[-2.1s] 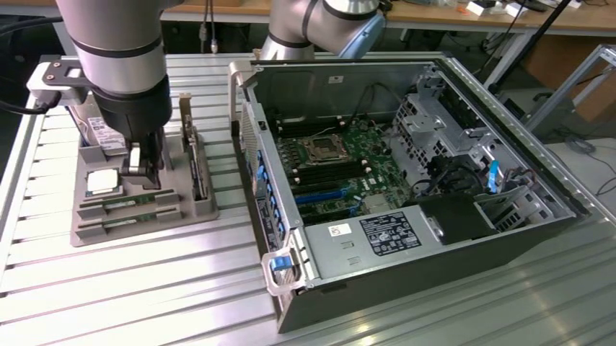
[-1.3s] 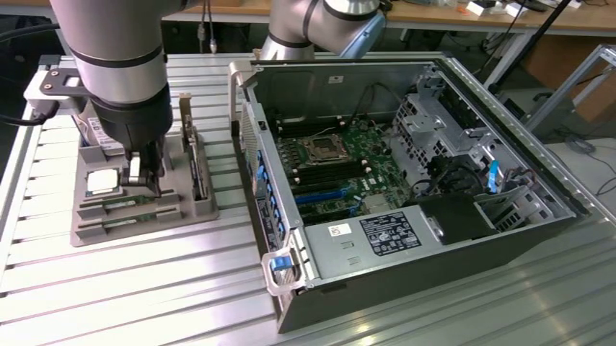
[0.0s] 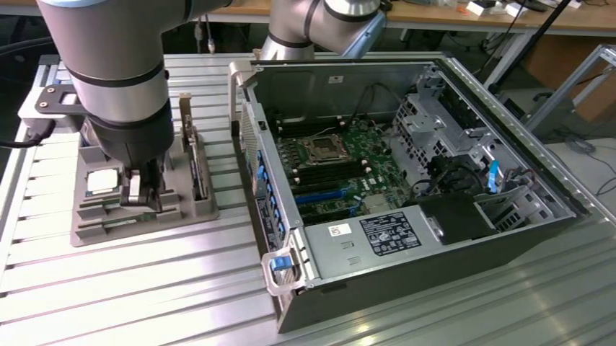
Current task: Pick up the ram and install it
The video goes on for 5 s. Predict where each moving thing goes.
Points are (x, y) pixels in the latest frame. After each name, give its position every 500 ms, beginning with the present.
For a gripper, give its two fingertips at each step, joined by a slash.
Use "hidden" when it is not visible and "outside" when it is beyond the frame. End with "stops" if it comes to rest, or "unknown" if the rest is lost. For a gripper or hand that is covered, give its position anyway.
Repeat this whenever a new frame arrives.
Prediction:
gripper: (157, 187)/(153, 206) (155, 190)/(154, 209) (154, 187)/(154, 206) (148, 185)/(147, 204) (148, 187)/(148, 205) (148, 189)/(148, 207) (149, 191)/(148, 209) stops

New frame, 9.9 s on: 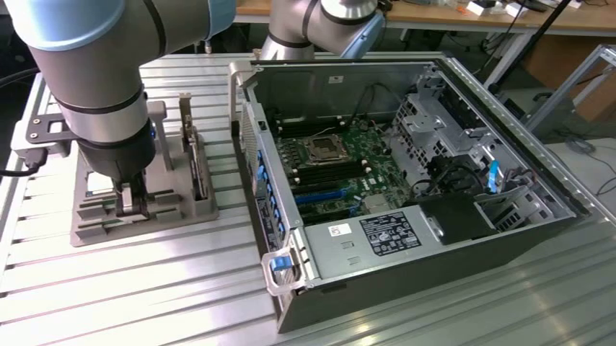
gripper: (143, 198)/(142, 215) (141, 199)/(141, 217) (139, 200)/(139, 217) (137, 202)/(137, 219) (136, 204)/(136, 221) (136, 206)/(136, 223) (137, 207)/(137, 224) (137, 209)/(137, 222) stops

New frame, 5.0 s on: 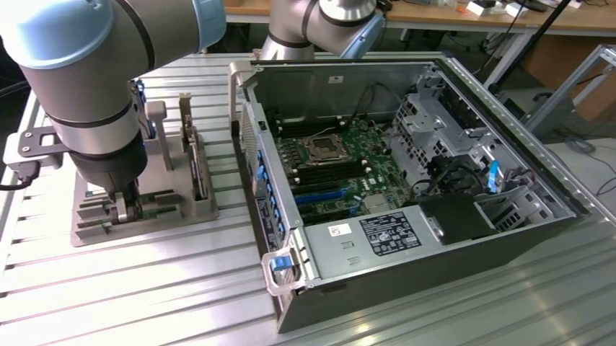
green RAM stick: (128, 218) (127, 216) (126, 215) (126, 214) (125, 213) (125, 212) (124, 211) (123, 210) stops
gripper: (136, 213)/(136, 214) (135, 210)/(135, 212) (134, 209)/(134, 210) (133, 208)/(133, 209) (133, 207)/(133, 208) (133, 206)/(133, 207) (132, 205)/(132, 206) stops

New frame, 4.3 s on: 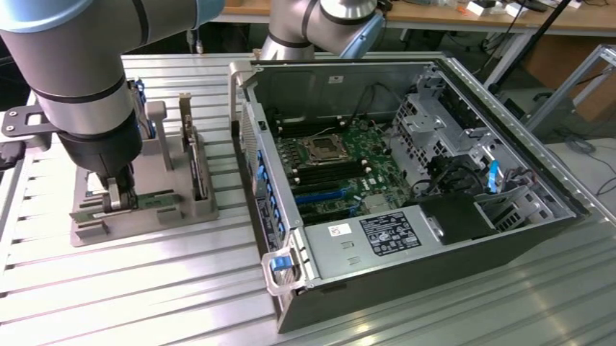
green RAM stick: (122, 209) (122, 207) (121, 206) (120, 205) (119, 203) (119, 201) (118, 200) (117, 198) (116, 197) (114, 195) (113, 192)
gripper: (131, 202)/(131, 204) (130, 202)/(130, 203) (130, 200)/(130, 201) (129, 198)/(129, 200) (128, 197)/(128, 198) (127, 195)/(127, 196) (127, 193)/(126, 194) (126, 191)/(126, 193) (125, 189)/(125, 191) stops

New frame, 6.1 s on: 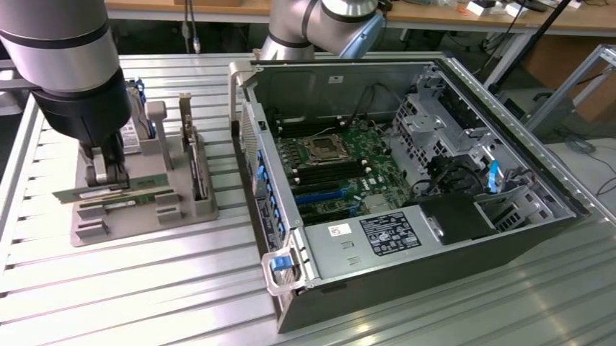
green RAM stick: (111, 188) (110, 186) (109, 185) (107, 182) (106, 180) (105, 178) (103, 175) (102, 172) (101, 169) (99, 166) (97, 163)
gripper: (121, 181)/(121, 182) (120, 179)/(120, 180) (119, 177)/(119, 178) (118, 174)/(118, 176) (117, 172)/(117, 173) (116, 169)/(116, 171) (114, 167)/(114, 168) (113, 164)/(113, 165) (112, 161)/(112, 162) (111, 158)/(111, 159) (109, 156)/(109, 157)

